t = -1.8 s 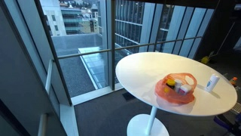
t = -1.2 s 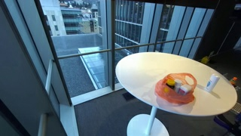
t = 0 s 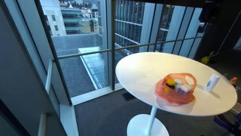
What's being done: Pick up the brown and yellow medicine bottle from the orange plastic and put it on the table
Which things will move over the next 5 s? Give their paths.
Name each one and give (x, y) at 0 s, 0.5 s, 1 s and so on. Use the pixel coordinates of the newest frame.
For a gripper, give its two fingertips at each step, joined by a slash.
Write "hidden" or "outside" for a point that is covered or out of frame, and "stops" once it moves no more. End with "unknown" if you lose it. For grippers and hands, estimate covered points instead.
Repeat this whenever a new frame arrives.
black robot gripper: (200, 32)/(207, 31) (191, 48)/(199, 46) (187, 53)/(195, 50) (184, 57)/(191, 54) (178, 67)/(185, 62) (175, 74)/(181, 69) (173, 81)/(176, 75) (170, 85)/(173, 78) (168, 86)/(171, 79) stops

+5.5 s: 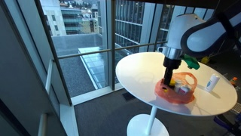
brown and yellow medicine bottle: (169, 86) (169, 86) (169, 87) (170, 87) (173, 81) (178, 67) (184, 57) (191, 59) (194, 67) (194, 71) (193, 74)
black robot gripper: (166, 87)/(168, 80) (167, 87)/(170, 80) (168, 87)/(171, 81) (169, 86)/(172, 81) (172, 78)/(175, 74) (179, 62)/(182, 59) (185, 52)/(189, 49) (191, 54)/(196, 53) (194, 62)/(199, 61) (193, 65)/(199, 65) (192, 68)/(198, 69)

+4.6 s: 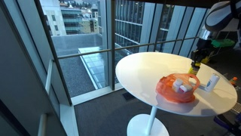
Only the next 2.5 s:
brown and yellow medicine bottle: (194, 71) (193, 75) stops
black robot gripper: (193, 65)/(198, 66) (192, 69)/(198, 70) (189, 68)/(197, 68) (187, 64)/(196, 62) (190, 55)/(200, 54) (192, 50)/(202, 49)

